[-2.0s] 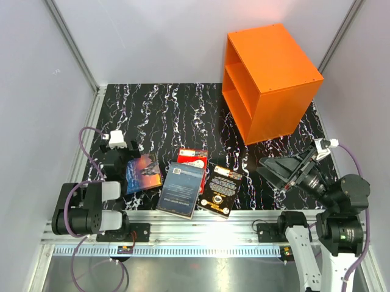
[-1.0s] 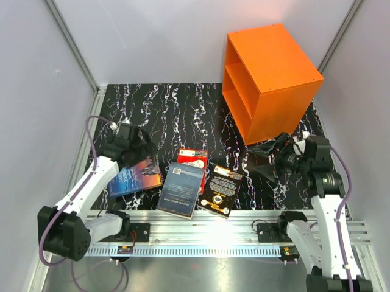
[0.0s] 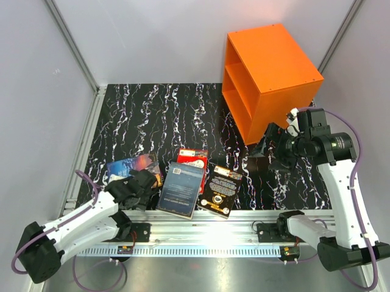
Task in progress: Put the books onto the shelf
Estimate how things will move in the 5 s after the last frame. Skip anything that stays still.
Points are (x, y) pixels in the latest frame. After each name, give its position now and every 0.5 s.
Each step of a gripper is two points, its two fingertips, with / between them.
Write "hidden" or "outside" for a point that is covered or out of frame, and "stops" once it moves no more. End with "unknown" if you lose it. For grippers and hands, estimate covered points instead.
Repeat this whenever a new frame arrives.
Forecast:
blue and orange Jane Eyre book: (135, 175) (134, 169) (134, 163) (146, 146) (190, 106) (213, 81) (216, 77) (227, 78) (243, 89) (249, 84) (247, 90)
robot's left gripper: (147, 201)/(154, 181) (147, 191)/(152, 174) (148, 177)/(149, 172) (144, 152)/(146, 148) (177, 98)/(180, 96) (202, 73)/(202, 71) (199, 74)/(198, 71) (215, 75)/(214, 72) (225, 98)/(224, 94) (235, 91)/(236, 86) (249, 114)/(255, 98)
robot's right gripper: (250, 155)/(268, 167) (249, 165)/(267, 176) (248, 168)/(266, 179) (247, 155)/(263, 168) (249, 141)/(265, 155) (249, 134)/(265, 150) (249, 135)/(265, 151) (249, 136)/(267, 151) (250, 137)/(269, 150) (250, 139)/(268, 151) (248, 144)/(266, 157)

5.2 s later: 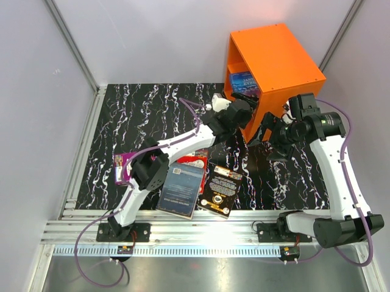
dark blue-grey book: (181, 190) (181, 190) (181, 190) (181, 190) (181, 190) (187, 191) (186, 186) (186, 181) (192, 183) stops
red book: (190, 170) (190, 170) (190, 170) (190, 170) (190, 170) (194, 172) (199, 172) (204, 173) (208, 173) stops
black book: (221, 191) (221, 191) (221, 191) (221, 191) (221, 191) (223, 192) (231, 191) (238, 190) stops
robot's left gripper: (249, 115)/(258, 99) (202, 133)/(214, 117) (146, 187)/(150, 166) (148, 183)/(158, 165) (158, 180)/(175, 173) (179, 177)/(190, 173) (189, 178)/(190, 178) (176, 167)/(177, 166) (181, 173)/(182, 172) (182, 173)/(183, 172) (178, 179)/(183, 175)
robot's right gripper: (248, 145)/(266, 158) (248, 147)/(266, 160) (244, 157)/(261, 171) (243, 160)/(260, 174) (236, 175)/(251, 190) (237, 177)/(253, 193) (238, 178)/(254, 193) (238, 174)/(255, 188) (231, 177)/(248, 190) (207, 188)/(220, 193) (204, 189)/(208, 191)

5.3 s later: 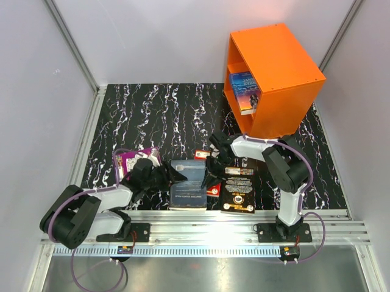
dark blue-grey book: (188, 184) (188, 182) (199, 130) (210, 78) (229, 75) (244, 85) (246, 88) (241, 84) (246, 89) stops
robot's left gripper: (180, 185)/(187, 179) (182, 180)/(184, 179) (190, 107)/(191, 106) (202, 66)/(202, 64) (223, 76)/(223, 74) (244, 86)/(245, 84) (242, 89)/(253, 76) (227, 80)/(241, 67) (242, 97)/(257, 86) (213, 67)/(235, 62) (195, 123)/(215, 121)
robot's right gripper: (203, 187)/(206, 189) (201, 184)/(216, 190) (224, 155)/(247, 160) (238, 152)/(261, 157) (236, 151)/(259, 156) (234, 150)/(258, 156) (235, 151)/(259, 156) (235, 153)/(259, 159) (234, 155)/(258, 160) (238, 158)/(261, 165) (234, 171)/(257, 177)

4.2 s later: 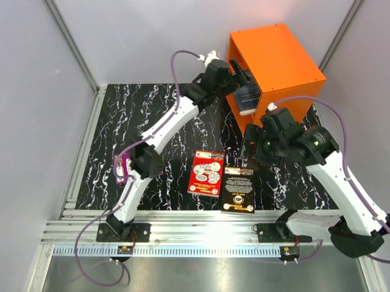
robot's left gripper: (229, 88)/(247, 78) (222, 82)/(245, 79) (198, 125)/(215, 121) (221, 98)/(221, 98) (237, 98)/(237, 98) (243, 103)/(243, 103) (231, 112)/(239, 110) (182, 141)/(201, 138) (182, 169)/(199, 165) (193, 166)/(207, 160) (192, 168)/(204, 162)
robot's right gripper: (237, 156)/(261, 163) (235, 160)/(258, 168) (232, 175)/(256, 181) (236, 173)/(259, 180) (237, 173)/(260, 179) (237, 173)/(260, 178) (236, 174)/(260, 179) (228, 181)/(250, 187) (207, 159)/(225, 166) (209, 164)/(221, 169) (213, 172)/(214, 172)

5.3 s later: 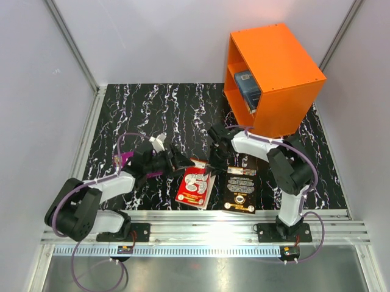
red book: (196, 183) (197, 176) (197, 172) (199, 160) (215, 120) (235, 105) (246, 115) (248, 121) stops
robot's left gripper: (186, 171)/(195, 165) (182, 174)/(191, 169) (193, 170)/(195, 164) (198, 152)/(198, 151) (209, 116)/(210, 115) (231, 97)/(231, 96) (246, 113)/(247, 112) (244, 123)/(254, 112) (221, 129)/(239, 122) (145, 150)/(163, 141) (103, 171)/(117, 157)
robot's right gripper: (208, 176)/(209, 177) (207, 167)/(209, 167) (205, 165)/(207, 166) (200, 157)/(220, 162) (229, 138)/(252, 144) (244, 125)/(268, 134) (240, 128)/(264, 136) (242, 133)/(266, 142) (244, 145)/(268, 154) (231, 166)/(254, 172) (214, 165)/(235, 170)

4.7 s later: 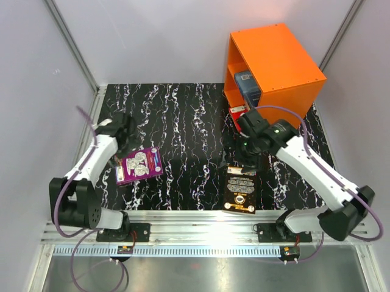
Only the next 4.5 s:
purple book: (138, 165) (145, 166) (157, 166) (175, 165) (175, 165) (177, 166) (179, 168) (179, 170) (190, 172) (201, 171)
robot's left gripper: (118, 164)/(135, 151) (105, 168)/(120, 155) (136, 162)/(153, 152) (184, 122)/(201, 115) (142, 155)/(158, 143) (155, 181)/(168, 166) (166, 161)/(176, 146) (166, 162)/(179, 149) (181, 165)/(189, 154) (191, 168)/(198, 157)
robot's right gripper: (219, 166)/(241, 172) (216, 167)/(237, 171) (217, 168)/(238, 172) (212, 168)/(233, 171) (190, 155)/(209, 157) (177, 154)/(193, 157) (192, 172)/(192, 172) (192, 175)/(192, 175) (194, 166)/(194, 166) (201, 159)/(201, 159)

